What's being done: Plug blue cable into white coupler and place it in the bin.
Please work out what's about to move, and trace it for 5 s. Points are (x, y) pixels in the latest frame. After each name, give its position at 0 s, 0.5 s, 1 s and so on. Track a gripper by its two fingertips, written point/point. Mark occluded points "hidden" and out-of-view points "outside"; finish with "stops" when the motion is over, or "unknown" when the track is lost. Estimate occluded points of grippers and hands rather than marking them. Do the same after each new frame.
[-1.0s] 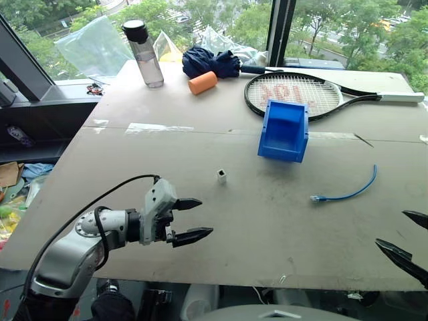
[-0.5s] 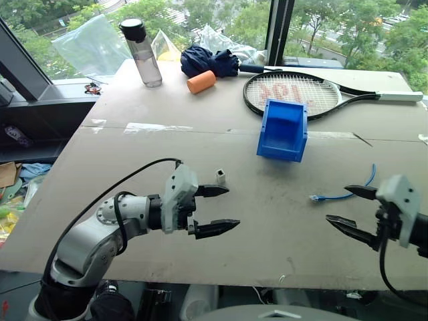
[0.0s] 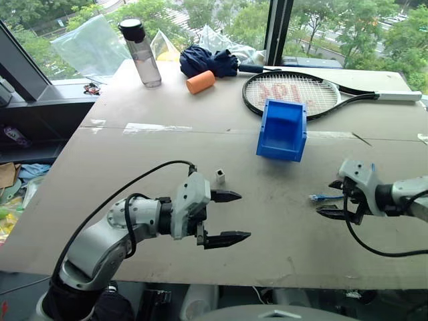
blue network cable: (350, 194) (350, 194) (353, 202) (310, 208) (309, 209) (308, 209) (303, 211) (310, 178) (310, 182) (316, 193) (320, 188)
left gripper: (242, 197)/(251, 234) (243, 191)/(253, 229) (242, 190)/(252, 228) (237, 191)/(249, 225) (247, 191)/(254, 221) (272, 198)/(275, 217) (267, 212)/(270, 218) (275, 188)/(274, 193) (267, 181)/(270, 193) (250, 170)/(257, 197) (215, 161)/(230, 184)
right gripper: (328, 186)/(316, 211) (320, 189)/(313, 205) (317, 193)/(315, 198) (276, 205)/(275, 210) (289, 202)/(279, 231) (328, 221)/(306, 250) (312, 220)/(290, 243) (280, 181)/(273, 191) (276, 183)/(273, 187) (278, 197)/(276, 200) (281, 190)/(278, 193)

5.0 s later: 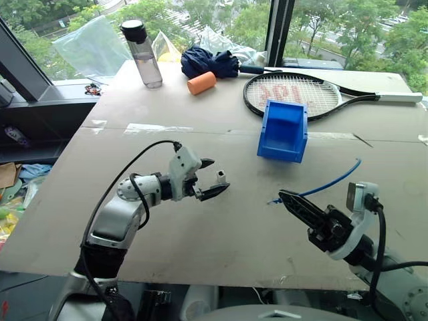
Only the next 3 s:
blue network cable: (320, 188) (324, 175) (296, 151) (281, 152) (267, 154) (261, 146) (296, 114)
small white coupler: (221, 177) (219, 177) (253, 197) (251, 200) (253, 202) (254, 193) (257, 155)
left gripper: (215, 161)/(230, 184) (221, 174)/(228, 180) (255, 195)/(259, 207) (253, 197)/(257, 210) (253, 197)/(258, 210) (248, 189)/(255, 203) (228, 154)/(243, 177)
right gripper: (281, 190)/(278, 193) (282, 177)/(279, 181) (257, 180)/(253, 186) (253, 189)/(250, 195) (248, 191)/(245, 197) (248, 181)/(245, 186) (263, 139)/(259, 144)

